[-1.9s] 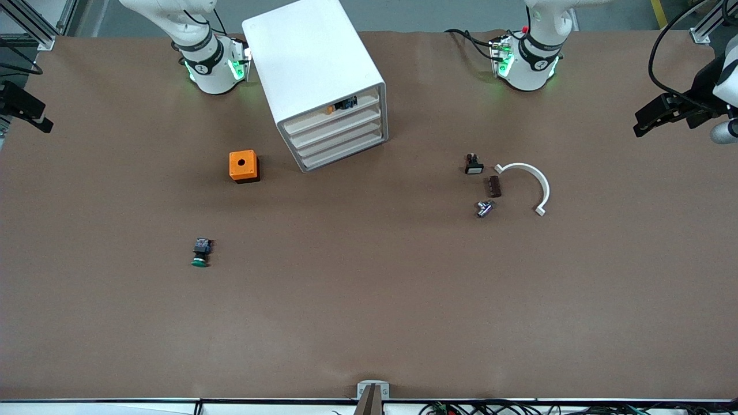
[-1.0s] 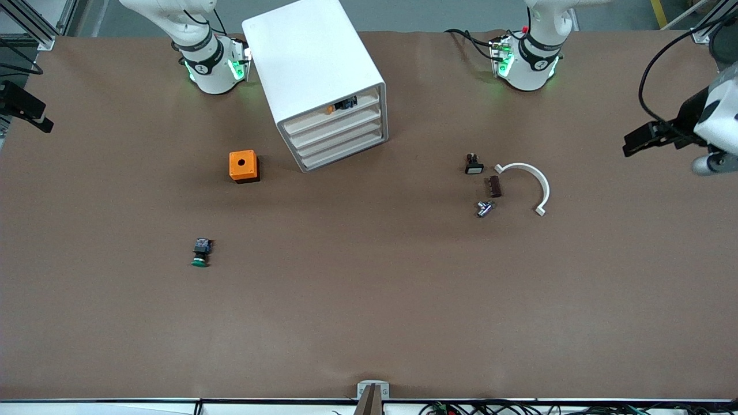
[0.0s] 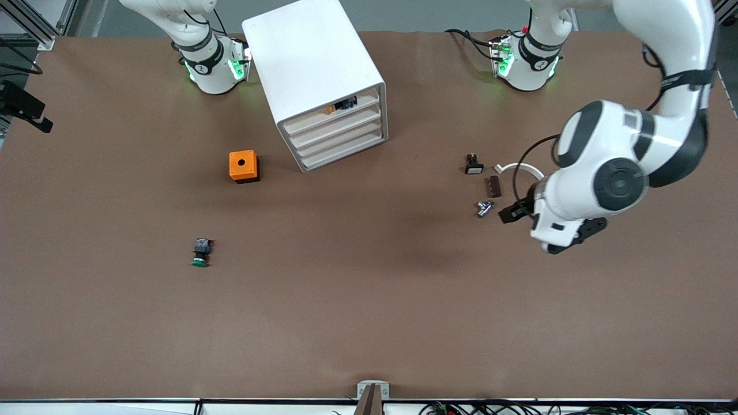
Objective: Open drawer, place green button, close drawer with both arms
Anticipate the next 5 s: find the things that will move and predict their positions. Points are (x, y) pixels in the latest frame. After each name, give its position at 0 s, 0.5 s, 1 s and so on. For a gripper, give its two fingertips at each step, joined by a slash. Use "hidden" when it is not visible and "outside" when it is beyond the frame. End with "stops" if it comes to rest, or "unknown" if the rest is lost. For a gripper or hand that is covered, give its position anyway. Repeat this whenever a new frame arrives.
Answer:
white drawer: (325, 106) (325, 106) (325, 106) (325, 106) (325, 106) (325, 106) (325, 106) (325, 106) (325, 106) (337, 132) (345, 150)
robot's left gripper: (505, 213)/(538, 195) (432, 206)/(455, 181) (400, 189)/(409, 159) (385, 178)/(387, 149) (364, 162)/(365, 133) (354, 151)/(353, 125) (352, 146)/(349, 126) (351, 140)/(349, 127) (351, 135)/(350, 131) (364, 158)/(364, 154) (373, 173)/(373, 168)
robot's right gripper: outside/(49, 129) outside/(44, 129) (21, 163)/(67, 165) (32, 185)/(76, 188) (81, 212)/(117, 215) (144, 234)/(174, 239) (162, 247)/(191, 251) (177, 248)/(205, 252) (185, 244)/(213, 249) (190, 245)/(211, 248) (195, 246)/(207, 248)

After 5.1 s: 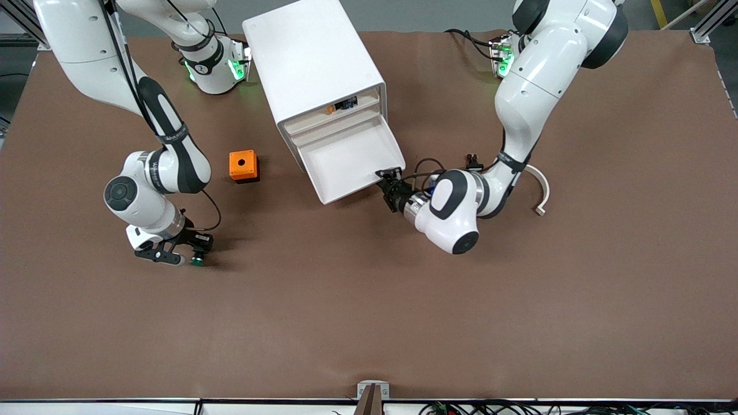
green push button: (201, 251) (218, 231) (276, 196) (320, 171) (342, 170) (347, 167) (349, 165) (349, 164) (349, 163) (349, 162) (345, 156)
robot's left gripper: (378, 181)/(378, 173) (394, 205)/(394, 177) (428, 237)/(428, 206) (459, 255)/(465, 222) (453, 252)/(467, 221) (446, 247)/(468, 222) (438, 245)/(464, 225) (421, 238)/(450, 221) (394, 230)/(423, 217) (372, 210)/(401, 200) (352, 188)/(380, 177)
robot's right gripper: (196, 245)/(208, 247) (216, 219)/(229, 224) (278, 183)/(289, 192) (320, 161)/(330, 171) (343, 162)/(350, 173) (347, 158)/(355, 169) (352, 153)/(359, 164) (351, 150)/(362, 167) (340, 155)/(365, 173) (288, 177)/(322, 188) (201, 193)/(241, 195)

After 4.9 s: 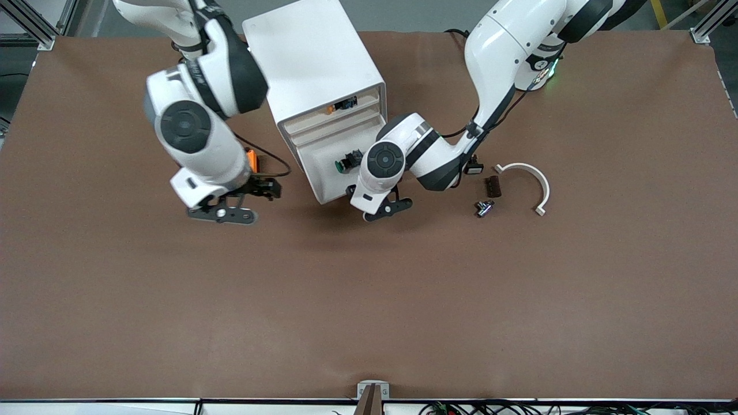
green push button: (348, 161) (338, 142) hidden hidden hidden hidden hidden hidden hidden hidden hidden
white drawer: (347, 154) (337, 133) (327, 112) (327, 110) stops
robot's left gripper: (357, 194)/(385, 183) (344, 173)/(371, 162) (330, 153)/(357, 142) (330, 153)/(357, 141) (327, 150)/(353, 137) (325, 152)/(351, 138) (362, 207)/(389, 190) (438, 237)/(466, 215) (524, 229)/(552, 200) (591, 192)/(631, 170) (640, 148)/(690, 137)
robot's right gripper: (230, 192)/(268, 196) (120, 190)/(164, 187) (46, 179)/(93, 177) (36, 183)/(84, 181) (20, 182)/(68, 181) (23, 183)/(70, 181) (15, 184)/(64, 182) (18, 170)/(65, 167) (2, 156)/(49, 156) (12, 141)/(60, 138) (26, 135)/(74, 131)

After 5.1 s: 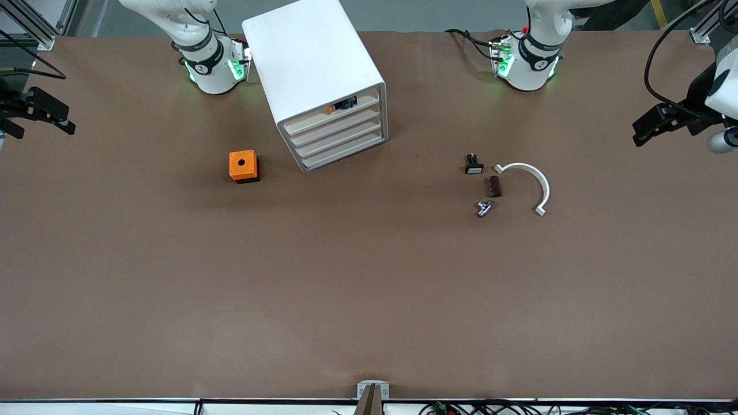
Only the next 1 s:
robot's left gripper: (637, 142)/(687, 131) (620, 127)/(671, 123) (622, 126)/(672, 122)

